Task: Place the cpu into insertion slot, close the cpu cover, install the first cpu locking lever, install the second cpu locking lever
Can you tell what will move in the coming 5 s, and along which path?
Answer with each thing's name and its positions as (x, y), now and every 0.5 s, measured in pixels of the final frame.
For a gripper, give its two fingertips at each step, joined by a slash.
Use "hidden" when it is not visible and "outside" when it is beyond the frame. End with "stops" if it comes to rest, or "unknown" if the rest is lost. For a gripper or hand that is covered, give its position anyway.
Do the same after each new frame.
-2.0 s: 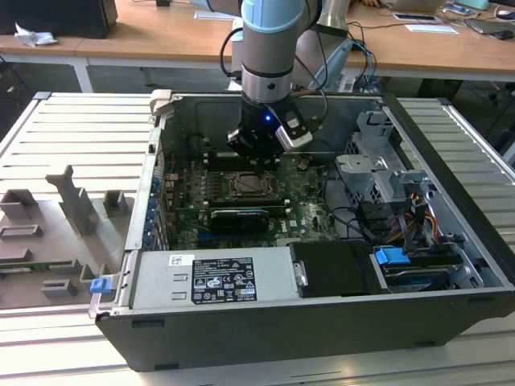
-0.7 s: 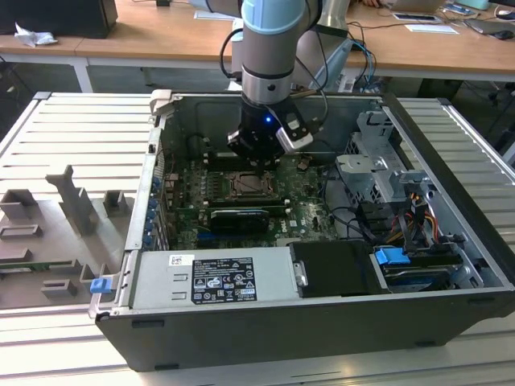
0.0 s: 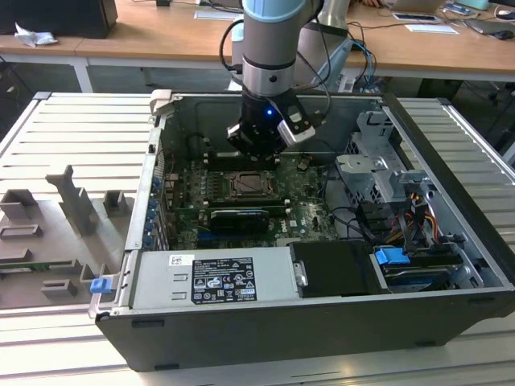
gripper: (260, 169)/(260, 169) (261, 165)/(261, 165) (261, 170)/(261, 170) (262, 177)/(261, 177) (262, 184)/(261, 184) (260, 189)/(259, 189) (245, 190)/(244, 190) (243, 194)/(243, 194) (240, 195)/(240, 195) (239, 196)/(239, 196) (235, 195)/(235, 195)

